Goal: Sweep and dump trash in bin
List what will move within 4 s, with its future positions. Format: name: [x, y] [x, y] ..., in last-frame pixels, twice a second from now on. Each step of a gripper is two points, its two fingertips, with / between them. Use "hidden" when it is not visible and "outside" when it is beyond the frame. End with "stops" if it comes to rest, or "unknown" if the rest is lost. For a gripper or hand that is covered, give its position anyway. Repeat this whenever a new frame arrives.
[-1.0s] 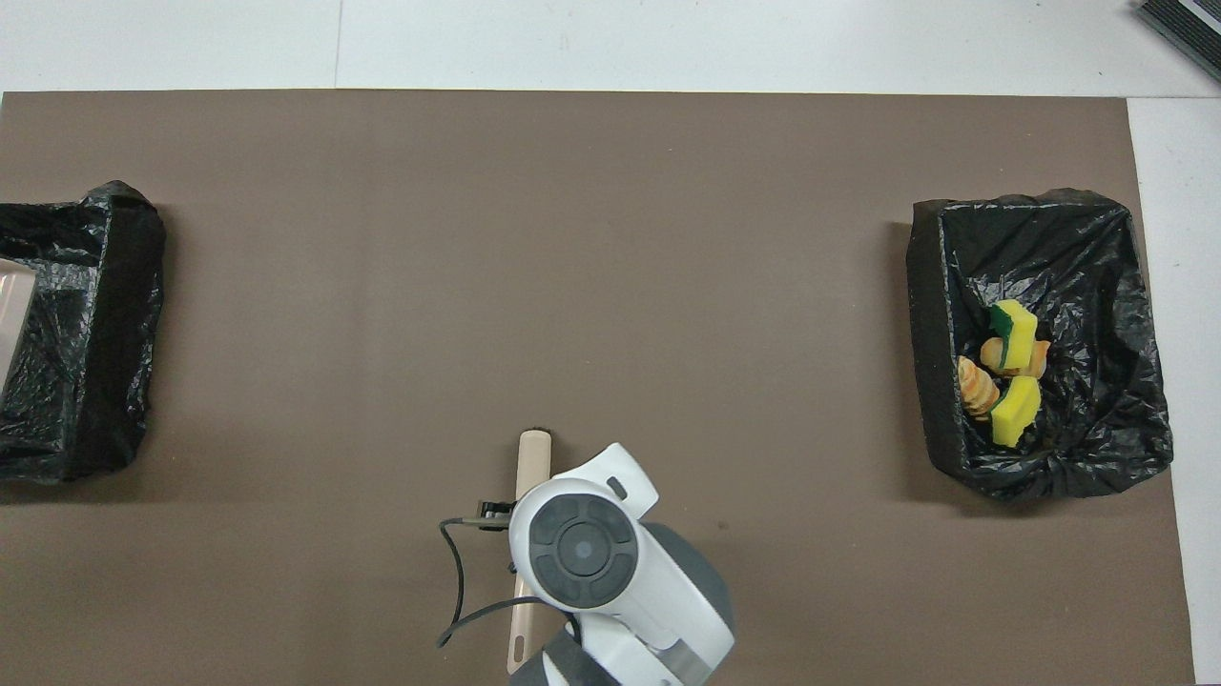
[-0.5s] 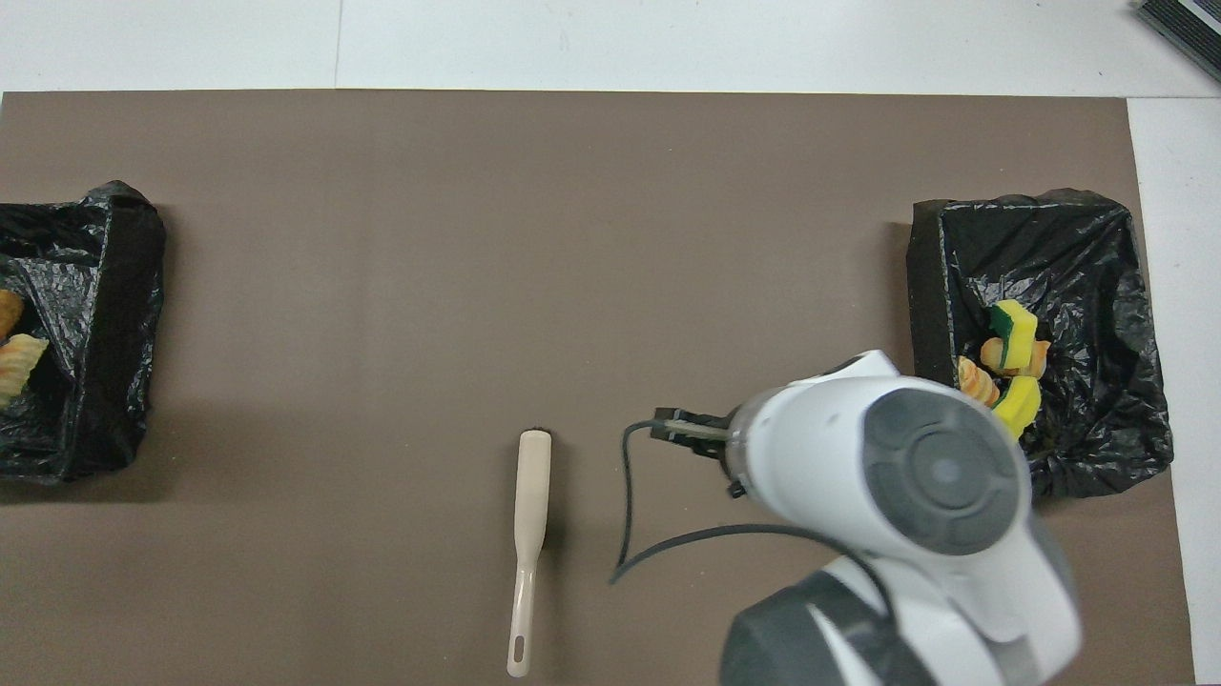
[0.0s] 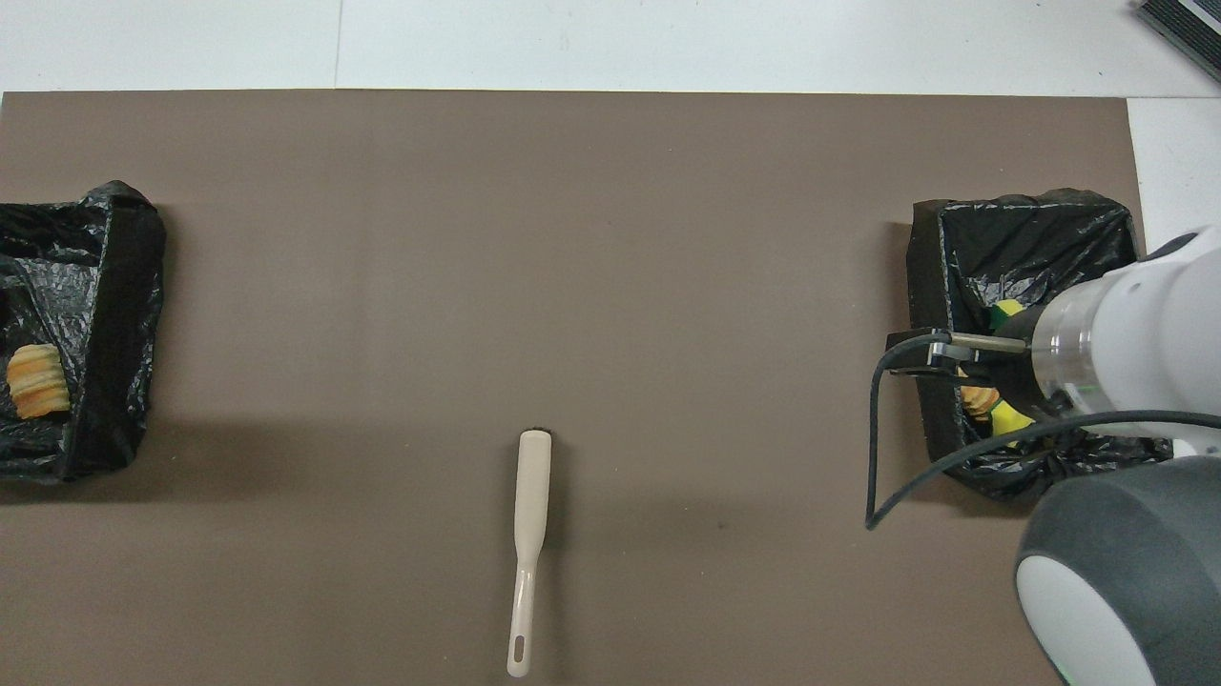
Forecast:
beige dustpan: hidden hidden [95, 229] [153, 212] [291, 191] [479, 214] [532, 251] [542, 259] [542, 259]
robot's left gripper: outside outside outside [20, 310]/outside [211, 299]/[185, 285] [446, 325]/[421, 317] [541, 358]/[513, 356] [495, 313]/[421, 319] [313, 263]/[231, 269]
robot's right gripper: [998, 380]/[897, 362] [1087, 366]/[969, 353] [1119, 353]/[1001, 350] [1143, 346]/[1027, 348] [1152, 342]/[1036, 341] [1152, 343]/[1035, 340] [1146, 346]/[1030, 339] stops

